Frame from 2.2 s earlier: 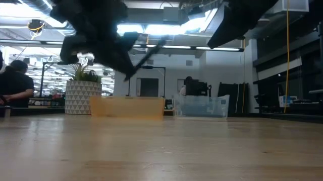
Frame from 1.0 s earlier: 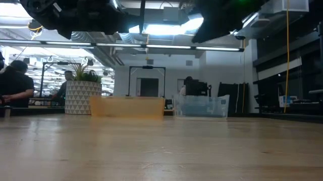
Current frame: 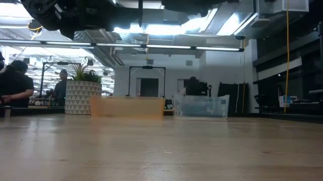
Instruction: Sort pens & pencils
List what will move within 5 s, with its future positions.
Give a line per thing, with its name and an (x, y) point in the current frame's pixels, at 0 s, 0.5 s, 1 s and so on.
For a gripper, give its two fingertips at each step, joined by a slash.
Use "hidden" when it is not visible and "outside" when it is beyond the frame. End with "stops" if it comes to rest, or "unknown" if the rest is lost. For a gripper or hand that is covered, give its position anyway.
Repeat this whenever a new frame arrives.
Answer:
black pen: (140, 2) (143, 8) (155, 6) (158, 6) (159, 7) (159, 9) (159, 11) (161, 12) (169, 9) (181, 10) (192, 23)
robot's left gripper: (141, 13)/(141, 12) (143, 19)/(142, 18) (155, 19)/(155, 19) (159, 17)/(159, 17) (160, 19)/(160, 19) (159, 19)/(159, 19) (159, 22)/(159, 22) (161, 24)/(157, 23) (161, 29)/(158, 28) (159, 33)/(156, 32) (159, 34)/(156, 33)
robot's right gripper: (162, 4)/(165, 8) (165, 4)/(168, 8) outside/(165, 5) outside outside/(150, 3) (149, 6)/(151, 10) (153, 7)/(153, 8) (154, 8)/(154, 9) (157, 7)/(157, 8) (174, 5)/(175, 6) (189, 18)/(190, 19)

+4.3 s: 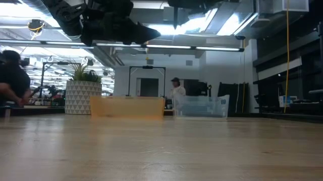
black pen: (176, 6) (188, 18) (199, 30) (206, 43) (206, 55) (210, 65) (209, 74) (208, 85) (208, 96) (209, 100) (207, 114)
robot's left gripper: (160, 33)/(157, 32) (159, 34)/(156, 33) (159, 34)/(156, 33) (159, 34)/(156, 33) (159, 34)/(156, 33) (159, 34)/(156, 34) (159, 34)/(156, 33) (159, 36)/(155, 35) (158, 39)/(154, 39) stops
robot's right gripper: (168, 3)/(168, 4) (182, 10)/(183, 11) (197, 27)/(197, 28) (200, 45)/(201, 45) (201, 59)/(201, 59) (205, 71)/(205, 71) (210, 80)/(210, 80) (199, 90)/(199, 90) (204, 100)/(204, 100) (203, 100)/(204, 100) (200, 99)/(201, 99)

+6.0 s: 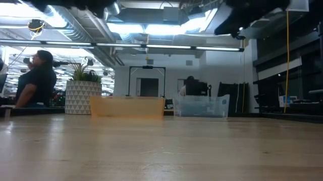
robot's left gripper: (118, 2)/outside (83, 7)/(75, 1) (63, 10)/(50, 4) (60, 13)/(47, 8) stops
robot's right gripper: (214, 32)/(213, 33) (237, 19)/(235, 22) (242, 13)/(239, 16) outside (258, 9)/(255, 12) (257, 25)/(254, 28) (252, 43)/(249, 45) (252, 50)/(250, 53) stops

